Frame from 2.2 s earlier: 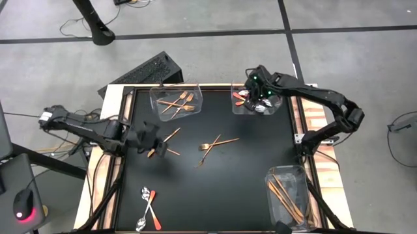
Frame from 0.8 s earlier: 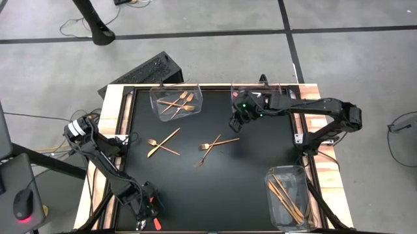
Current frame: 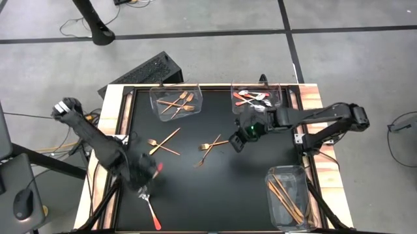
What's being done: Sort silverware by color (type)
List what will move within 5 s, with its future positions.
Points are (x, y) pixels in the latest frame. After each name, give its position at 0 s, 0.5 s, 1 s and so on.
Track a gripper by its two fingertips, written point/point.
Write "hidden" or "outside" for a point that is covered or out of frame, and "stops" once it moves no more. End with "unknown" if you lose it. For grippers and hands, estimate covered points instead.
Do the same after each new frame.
silver spoon with red handle: (151, 179) (175, 130) (189, 122) (193, 123) (195, 124) (201, 121) (226, 105) (247, 90) (253, 92) (253, 93) (252, 95)
robot's left gripper: (154, 179)/(154, 179) (178, 128)/(178, 128) (192, 121)/(192, 121) (195, 120)/(195, 120) (198, 124)/(198, 124) (197, 119)/(197, 120) (190, 122)/(192, 124) (181, 113)/(183, 115) (178, 103)/(181, 105) (175, 102)/(178, 104) (178, 108)/(181, 109)
robot's right gripper: (228, 141)/(230, 138) (208, 134)/(211, 129) (195, 128)/(197, 122) (195, 126)/(197, 121) (195, 128)/(196, 123) (196, 129)/(196, 129) (230, 108)/(230, 108) (249, 95)/(249, 95) (257, 92)/(257, 91) (257, 91)/(257, 91) (259, 89)/(259, 88)

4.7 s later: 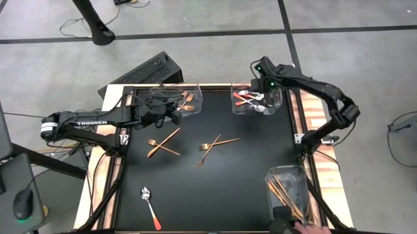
silver spoon with red handle: (150, 208) (150, 208) (150, 208) (150, 208) (150, 208) (150, 208) (150, 208) (150, 206) (150, 205) (153, 198) (164, 177)
robot's left gripper: (175, 102)/(178, 104) (178, 115)/(180, 117) (174, 124)/(176, 126) (175, 129)/(177, 131) (165, 151)/(167, 153) (155, 181)/(157, 185) (155, 189)/(155, 194) (151, 196)/(149, 200) (150, 202)/(147, 205) (150, 198)/(150, 199) (162, 177)/(161, 177)
robot's right gripper: (259, 90)/(259, 89) (259, 93)/(259, 91) (235, 97)/(236, 96) (215, 123)/(215, 122) (202, 140)/(202, 139) (200, 142)/(200, 141) (200, 148)/(200, 147) (202, 157)/(202, 157) (203, 162)/(203, 162) (203, 161)/(203, 160) (211, 139)/(211, 138)

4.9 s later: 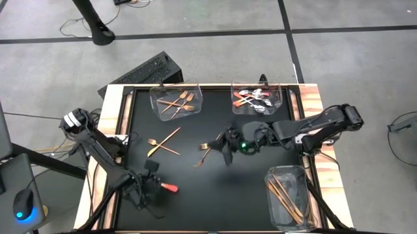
silver spoon with red handle: (158, 184) (184, 149) (201, 128) (203, 125) (204, 121) (208, 125) (215, 142) (215, 148) stops
robot's left gripper: (158, 181)/(158, 181) (184, 149)/(184, 149) (203, 128)/(203, 128) (204, 116)/(204, 116) (205, 119)/(206, 120) (204, 116)/(205, 119) (203, 119)/(206, 124) (200, 118)/(203, 123) (191, 109)/(194, 112) (180, 106)/(183, 109) (177, 109)/(180, 113)
robot's right gripper: (206, 147)/(207, 146) (217, 133)/(220, 129) (209, 121)/(213, 116) (210, 114)/(212, 112) (211, 113)/(211, 113) (213, 115)/(213, 115) (227, 111)/(227, 111) (251, 107)/(252, 106) (228, 136)/(229, 133) (216, 153)/(217, 151) (213, 149)/(214, 146)

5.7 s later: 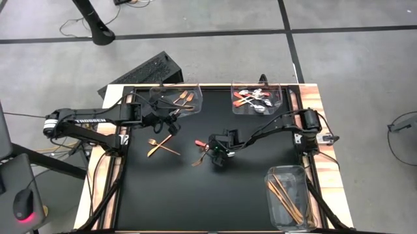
silver spoon with red handle: (214, 149) (222, 141) (238, 133) (255, 124) (266, 109) (259, 98) (253, 96) (251, 101) stops
copper knife: (164, 142) (164, 142) (164, 142) (164, 142) (164, 142) (164, 142) (164, 142) (164, 142) (164, 142) (162, 143) (174, 136)
robot's left gripper: (176, 110)/(180, 114) (176, 105)/(180, 109) (178, 101)/(182, 105) (178, 101)/(182, 105) (178, 99)/(181, 103) (177, 103)/(181, 106) (175, 110)/(179, 113) (171, 125)/(174, 129) (168, 135)/(170, 139) (164, 140)/(166, 143) (167, 140)/(167, 140)
robot's right gripper: (216, 151)/(216, 151) (225, 145)/(226, 145) (242, 133)/(242, 132) (262, 126)/(262, 126) (273, 110)/(273, 110) (264, 99)/(265, 99) (256, 96)/(256, 94) (251, 88)/(255, 83) (238, 106)/(241, 102) (236, 114)/(239, 111) (229, 125)/(233, 123)

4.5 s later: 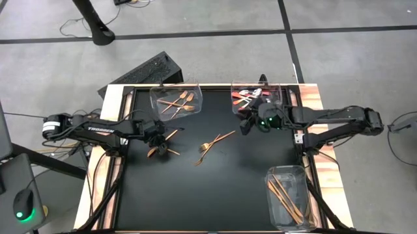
copper knife: (162, 143) (174, 136) (186, 128) (197, 121) (199, 117) (204, 115) (209, 115) (210, 115) (211, 116) (211, 116) (216, 115)
robot's left gripper: (164, 140)/(166, 143) (167, 140)/(167, 140) (181, 134)/(181, 134) (197, 123)/(197, 123) (199, 117)/(199, 117) (208, 118)/(208, 118) (210, 115)/(210, 116) (210, 117)/(210, 117) stops
robot's right gripper: (236, 114)/(239, 111) (229, 125)/(233, 123) (223, 124)/(226, 123) (217, 117)/(221, 115) (216, 109)/(219, 105) (210, 109)/(213, 103) (205, 111)/(205, 109) (206, 109)/(207, 106) (206, 106)/(208, 102) (207, 107)/(208, 106) (207, 108)/(208, 107)

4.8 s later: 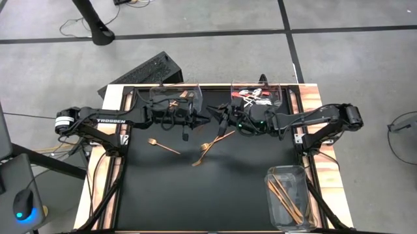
copper knife: (211, 116) (223, 112) (236, 111) (259, 134) (279, 177) (285, 194) stops
robot's left gripper: (210, 119)/(210, 120) (209, 115)/(209, 119) (208, 117)/(209, 121) (208, 116)/(209, 120) (208, 117)/(208, 121) (207, 114)/(208, 118) (206, 120)/(207, 123) (205, 122)/(206, 126) (184, 121)/(187, 125) (176, 121)/(179, 124) (176, 120)/(179, 123)
robot's right gripper: (207, 107)/(208, 106) (212, 106)/(213, 105) (229, 102)/(229, 101) (250, 126)/(250, 126) (272, 172)/(272, 172) (276, 192)/(279, 189) (255, 177)/(258, 174) (219, 147)/(221, 141) (214, 140)/(214, 135) (220, 139)/(220, 134) (222, 143)/(221, 138)

